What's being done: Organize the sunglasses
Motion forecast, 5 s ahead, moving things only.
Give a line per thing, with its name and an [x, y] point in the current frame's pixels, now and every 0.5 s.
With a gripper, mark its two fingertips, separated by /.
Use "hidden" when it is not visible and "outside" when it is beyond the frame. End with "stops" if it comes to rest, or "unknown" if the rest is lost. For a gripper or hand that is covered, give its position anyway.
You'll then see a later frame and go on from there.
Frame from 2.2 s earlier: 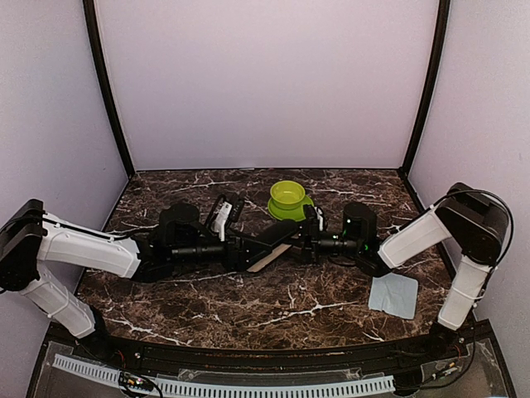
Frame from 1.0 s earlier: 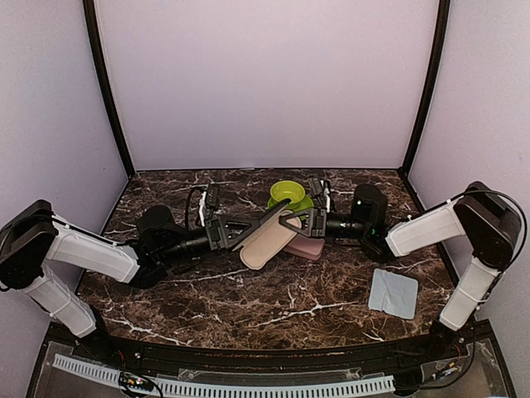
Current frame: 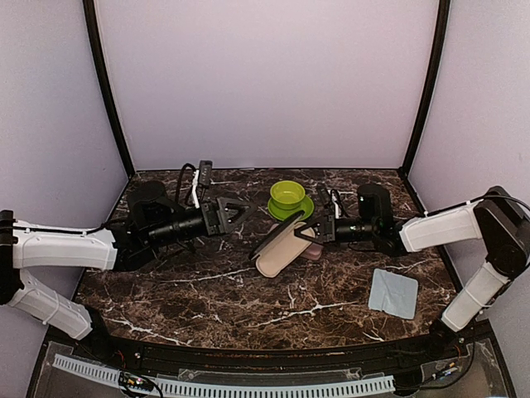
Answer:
black glasses case with beige lining: [282, 245] [280, 246] [279, 247] [278, 256] [276, 267] [271, 269] [272, 269] [269, 263] [261, 255] [248, 265] [256, 262]
robot's left gripper: [244, 210]/[256, 207] [269, 227]/[288, 242] [266, 241]/[273, 248] [262, 240]/[267, 245] [248, 238]/[258, 248] [248, 254]/[266, 261] [250, 264]/[266, 267] [255, 269]/[260, 270] [246, 248]/[248, 249] [235, 250]/[236, 253] [247, 246]/[248, 249]
robot's right gripper: [296, 233]/[297, 233] [293, 233]/[295, 233] [292, 238]/[293, 239] [289, 234]/[296, 236] [292, 238]/[300, 239] [293, 245]/[303, 246] [291, 249]/[301, 250] stops

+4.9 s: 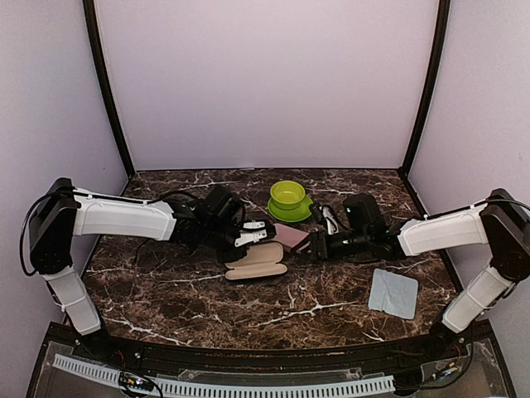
light blue cleaning cloth: [393, 294] [393, 294] [393, 294] [393, 294] [393, 294] [393, 294] [393, 294] [388, 298] [344, 311] [318, 320] [319, 322]
robot's left gripper: [247, 246]/[247, 248] [249, 252]/[250, 257] [246, 245]/[248, 259] [226, 215]/[239, 237] [229, 213]/[247, 231] [234, 219]/[253, 236] [240, 229]/[258, 247] [239, 230]/[257, 248] [235, 234]/[253, 252] [259, 263]/[265, 287] [292, 282]/[289, 310]
robot's right gripper: [291, 253]/[302, 253] [293, 253]/[303, 253] [293, 253]/[304, 253] [303, 248]/[322, 246] [355, 276]/[377, 277] [364, 297]/[378, 298] [368, 304]/[376, 303] [362, 303]/[363, 303] [309, 324]/[310, 324] [311, 316]/[311, 316] [325, 318]/[325, 318]

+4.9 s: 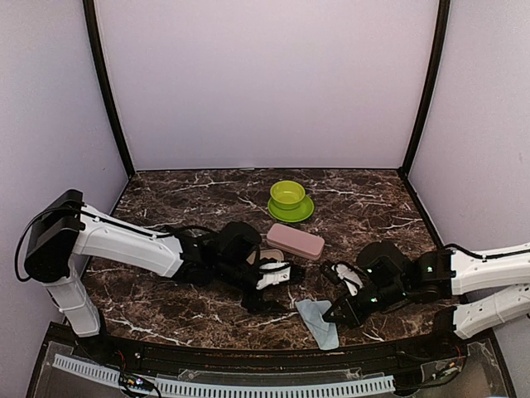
light blue cleaning cloth: [319, 323] [317, 321] [301, 329] [293, 337] [294, 337] [291, 333] [280, 321] [261, 317] [248, 315] stops
robot's left gripper: [289, 283]/[286, 311] [296, 284]/[292, 308] [257, 284]/[258, 307] [258, 291]/[257, 317] [273, 292]/[271, 314] [252, 287]/[257, 303] [239, 280]/[248, 288] [205, 274]/[219, 279] [205, 289]/[221, 295] [221, 306]/[231, 314] [221, 309]/[231, 320]
robot's right gripper: [325, 318]/[325, 317] [319, 322]/[319, 322] [284, 327]/[285, 326] [294, 343]/[294, 342] [298, 344]/[299, 344] [281, 325]/[282, 325] [251, 296]/[251, 296] [231, 294]/[234, 293] [233, 290]/[246, 285] [261, 303]/[271, 298] [265, 308]/[274, 304]

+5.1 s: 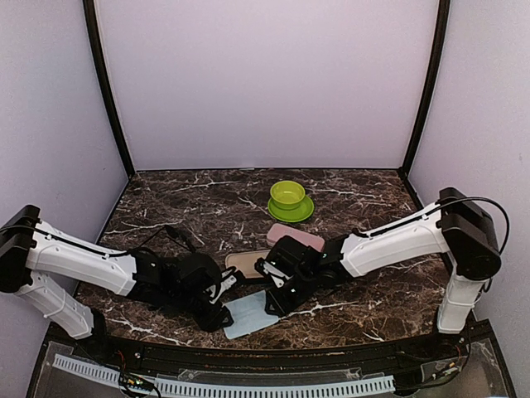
robot's left gripper: [222, 311]/[232, 323] [220, 309]/[229, 321] [217, 307]/[228, 320] [223, 310]/[234, 325] [223, 314]/[233, 330] [219, 317]/[229, 333] [222, 311]/[235, 333] [220, 303]/[229, 314] [217, 312]/[225, 321] stops
robot's right gripper: [267, 312]/[275, 307] [270, 317]/[276, 312] [271, 331]/[276, 327] [282, 321]/[288, 318] [266, 315]/[271, 313] [267, 321]/[271, 319] [268, 328]/[274, 325] [266, 306]/[272, 302] [263, 312]/[268, 309] stops

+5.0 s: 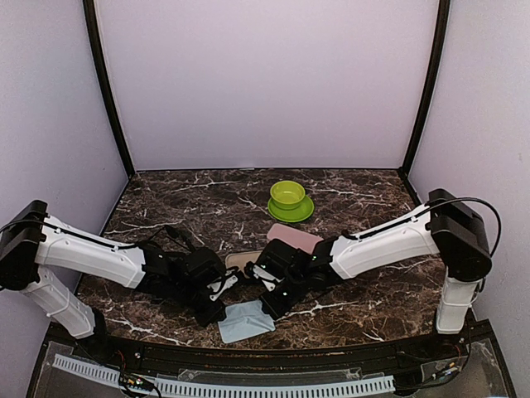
robot's left gripper: [221, 315]/[224, 318] [223, 315]/[225, 316] [225, 314]/[227, 316] [230, 309]/[232, 311] [230, 308]/[232, 309] [230, 308]/[232, 309] [230, 308]/[232, 309] [229, 307]/[235, 313] [228, 309]/[234, 316] [231, 305]/[240, 318] [236, 297]/[246, 310]
robot's right gripper: [264, 311]/[265, 310] [261, 306]/[262, 306] [267, 307]/[269, 306] [267, 304]/[270, 302] [266, 305]/[270, 302] [267, 306]/[270, 304] [269, 307]/[269, 306] [269, 306]/[269, 306] [264, 301]/[265, 301] [264, 298]/[265, 298] [263, 296]/[264, 295]

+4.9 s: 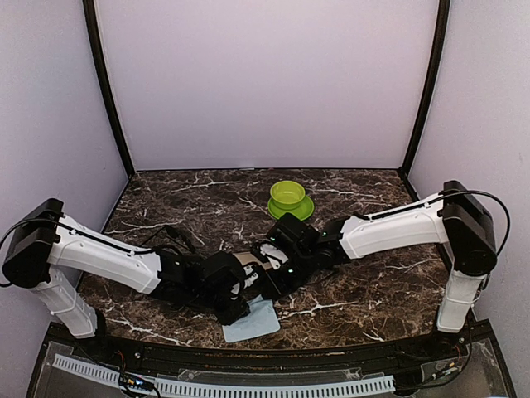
robot's left gripper: [238, 299]/[248, 312] [230, 301]/[239, 313] [226, 306]/[233, 315] [229, 311]/[230, 314] [229, 315]/[230, 316] [236, 316]/[236, 317] [236, 325]/[236, 325] [233, 328]/[234, 328] [233, 331]/[234, 332] stops
robot's right gripper: [264, 296]/[264, 296] [262, 295]/[263, 295] [263, 295]/[263, 295] [263, 295]/[263, 295] [263, 296]/[264, 296] [272, 304]/[272, 304] [274, 308]/[274, 308] [274, 317]/[275, 317] stops

